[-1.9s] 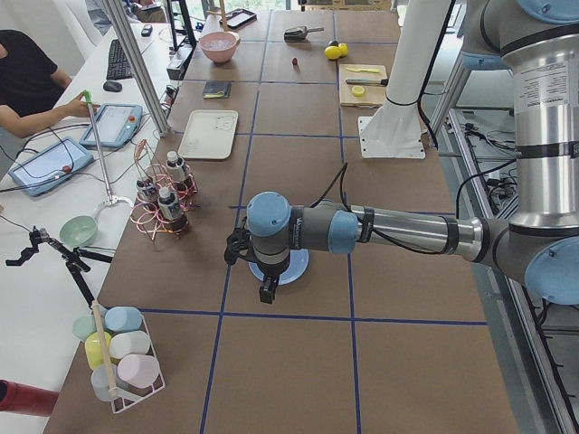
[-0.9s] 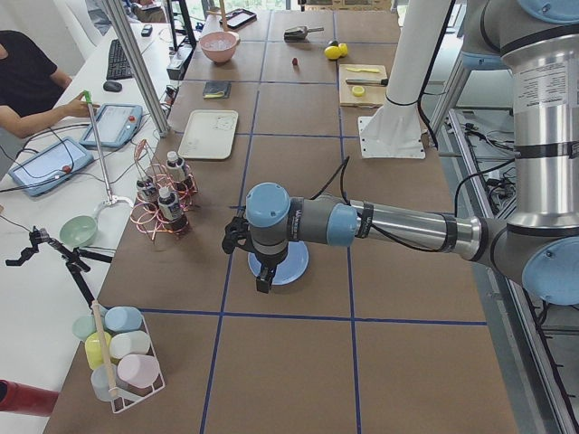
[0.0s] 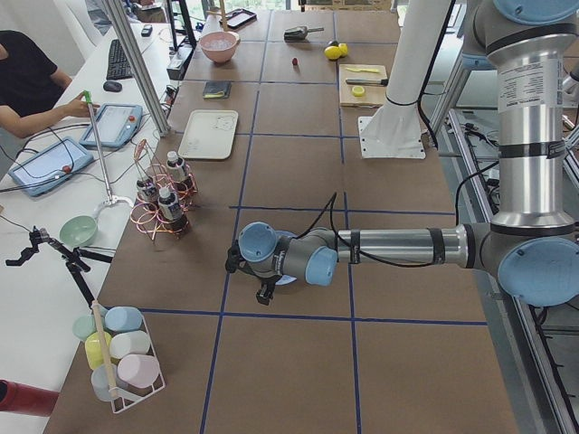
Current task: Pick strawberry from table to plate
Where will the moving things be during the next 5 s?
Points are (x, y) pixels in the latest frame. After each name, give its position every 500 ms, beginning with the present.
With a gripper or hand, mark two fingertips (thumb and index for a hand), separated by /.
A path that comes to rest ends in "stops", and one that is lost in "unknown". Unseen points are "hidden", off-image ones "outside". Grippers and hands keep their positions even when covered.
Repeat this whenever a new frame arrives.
blue plate: (279, 262) (279, 261) (279, 260) (279, 257) (280, 236) (283, 189) (290, 142) (301, 121) (299, 126) (298, 131) (298, 131)
robot's left gripper: (270, 296)/(280, 268) (267, 299)/(275, 275) (267, 294)/(275, 272) (272, 289)/(276, 277) (271, 271)/(272, 268) (272, 212)/(272, 211) (290, 152)/(290, 151) (302, 139)/(302, 138) (300, 148)/(300, 147) stops

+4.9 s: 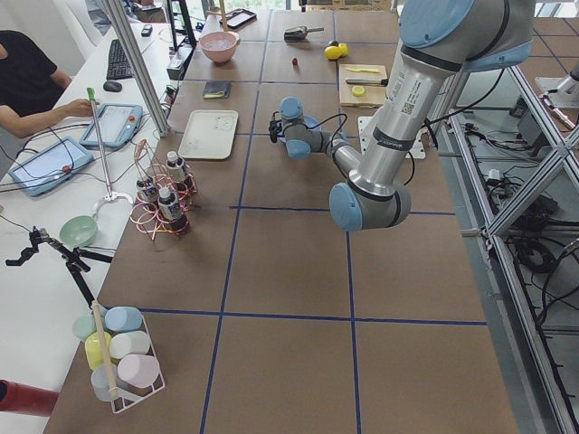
robot's left gripper: (300, 148)/(300, 147) (300, 150)/(300, 145) (300, 148)/(300, 131) (303, 139)/(302, 120) (301, 137)/(300, 119) (300, 137)/(299, 118) (300, 137)/(299, 118) (299, 137)/(298, 118) (299, 137)/(298, 118) (299, 137)/(297, 118) (293, 141)/(292, 121)
robot's right gripper: (304, 16)/(301, 11) (304, 16)/(301, 11) (305, 21)/(302, 16) (303, 39)/(302, 34) (300, 56)/(299, 49) (294, 62)/(293, 54) (295, 67)/(294, 59) (295, 69)/(294, 62) (294, 69)/(293, 66) (294, 76)/(294, 74) (298, 106)/(300, 104)

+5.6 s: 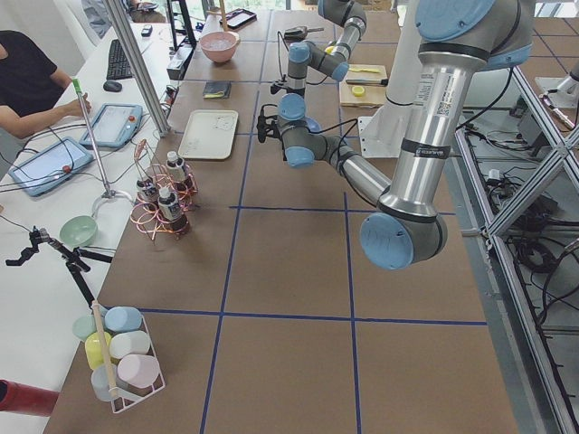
human hand on the right: (85, 94)/(90, 104) (84, 94)/(88, 103) (82, 93)/(88, 101) (78, 91)/(87, 98) (74, 90)/(87, 94) (74, 91)/(87, 92) (73, 92)/(87, 89) (75, 93)/(89, 90) (76, 95)/(90, 91) stops
robot's left gripper: (285, 157)/(285, 134) (285, 159)/(285, 137) (286, 159)/(286, 137) (286, 159)/(286, 137) (286, 159)/(286, 137) (285, 164)/(286, 142) (273, 192)/(281, 170) (261, 233)/(276, 212) (242, 262)/(259, 238) (252, 285)/(263, 255) (259, 295)/(268, 264)
robot's right gripper: (292, 131)/(295, 128) (297, 136)/(299, 132) (297, 136)/(300, 132) (297, 136)/(300, 132) (297, 137)/(301, 130) (293, 122)/(299, 114) (298, 81)/(301, 73) (297, 45)/(296, 38) (300, 23)/(298, 17) (307, 16)/(304, 10) (306, 17)/(305, 11)

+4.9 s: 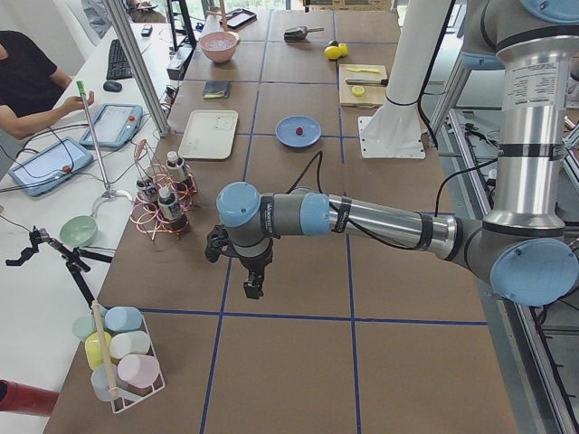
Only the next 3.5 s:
robot's left gripper: (259, 294)/(268, 263) (255, 296)/(264, 264) (261, 304)/(268, 271) (276, 309)/(282, 276) (275, 307)/(282, 274) (274, 324)/(281, 290) (279, 329)/(285, 295) (281, 327)/(287, 293)

